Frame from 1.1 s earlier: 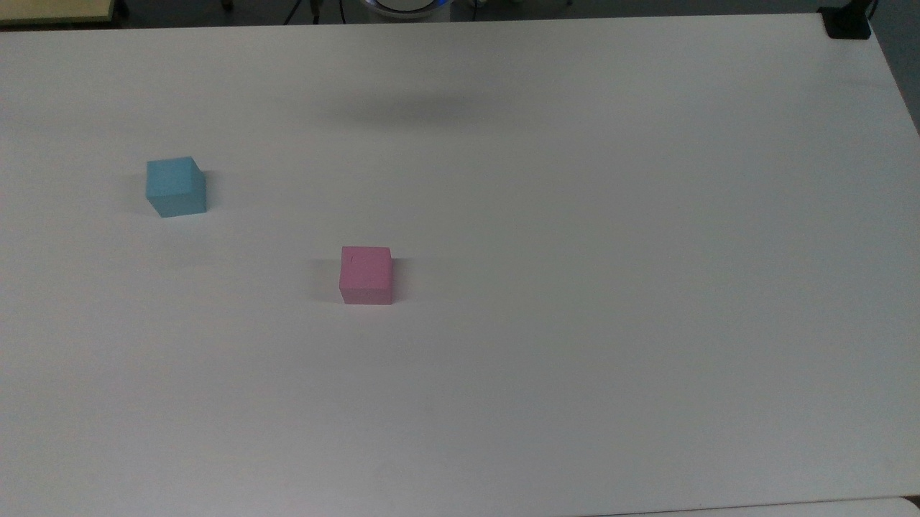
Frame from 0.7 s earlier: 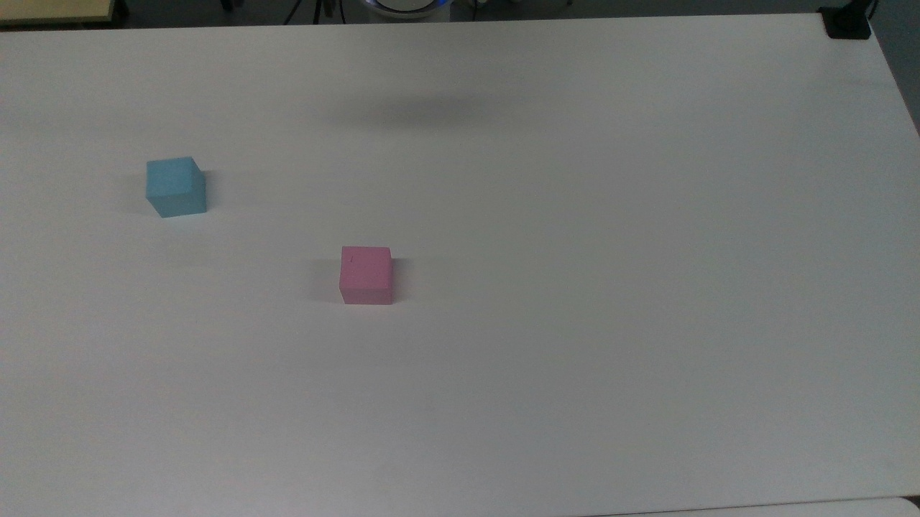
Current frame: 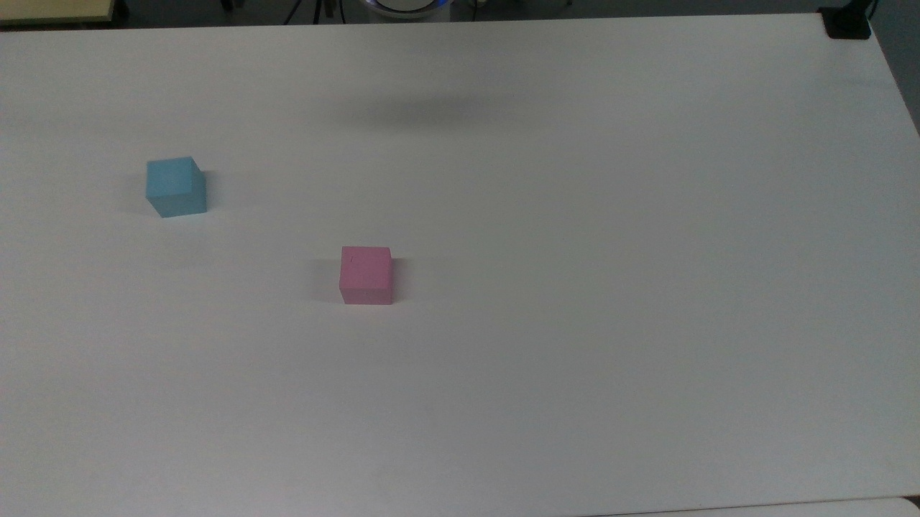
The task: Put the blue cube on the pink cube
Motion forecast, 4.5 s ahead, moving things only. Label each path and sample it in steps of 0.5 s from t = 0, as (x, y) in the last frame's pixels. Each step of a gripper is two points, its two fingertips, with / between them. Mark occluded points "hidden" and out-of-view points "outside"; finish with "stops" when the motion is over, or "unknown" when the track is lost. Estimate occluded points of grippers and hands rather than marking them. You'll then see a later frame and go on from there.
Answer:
blue cube: (177, 187) (177, 187) (177, 187) (177, 187) (178, 186) (192, 180) (241, 174) (309, 213) (352, 253) (363, 265)
gripper: (244, 3)/(327, 13) (179, 5)/(263, 1) (129, 86)/(203, 75) (138, 157)/(204, 149) (140, 186)/(203, 182) (166, 180)/(207, 179) (217, 170)/(262, 171) (304, 222)/(348, 223) (336, 256)/(379, 258) (318, 256)/(387, 260)

